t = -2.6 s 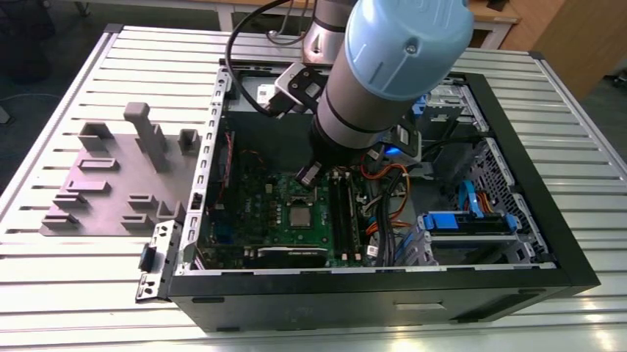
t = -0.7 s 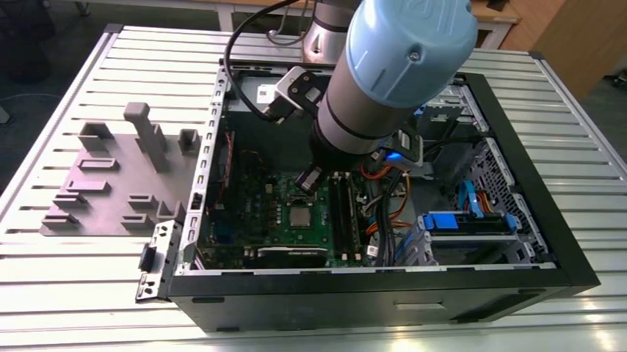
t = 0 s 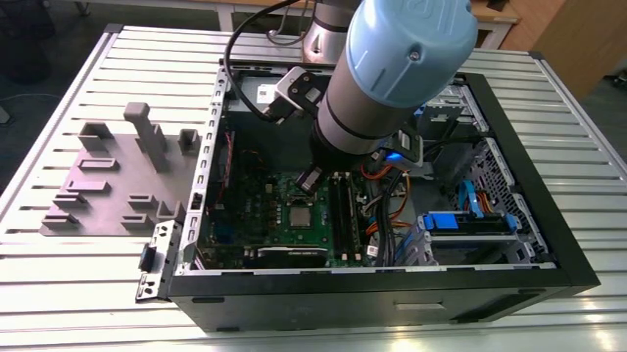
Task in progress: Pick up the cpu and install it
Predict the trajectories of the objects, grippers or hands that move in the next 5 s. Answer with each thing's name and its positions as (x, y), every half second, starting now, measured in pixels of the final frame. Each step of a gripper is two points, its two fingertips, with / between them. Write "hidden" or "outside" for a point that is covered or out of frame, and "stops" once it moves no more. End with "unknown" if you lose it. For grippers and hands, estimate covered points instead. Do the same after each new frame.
metal CPU socket retention plate: (300, 198) (300, 199) (300, 200) (300, 201) (300, 203) (300, 207) (300, 214) stops
gripper: (323, 177)/(323, 177) (323, 177)/(323, 177) (323, 178)/(323, 178) (323, 179)/(323, 179) (324, 180)/(323, 180) (324, 181)/(323, 181) (324, 181)/(323, 182) (324, 181)/(323, 182) (324, 181)/(323, 182) (323, 184)/(323, 185) (320, 189)/(320, 189)

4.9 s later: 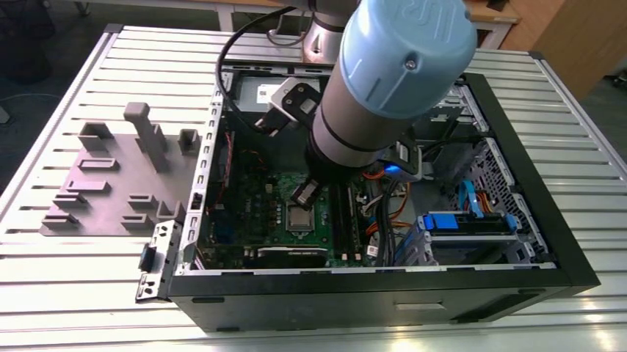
gripper: (321, 188)/(321, 188) (319, 195)/(319, 195) stops

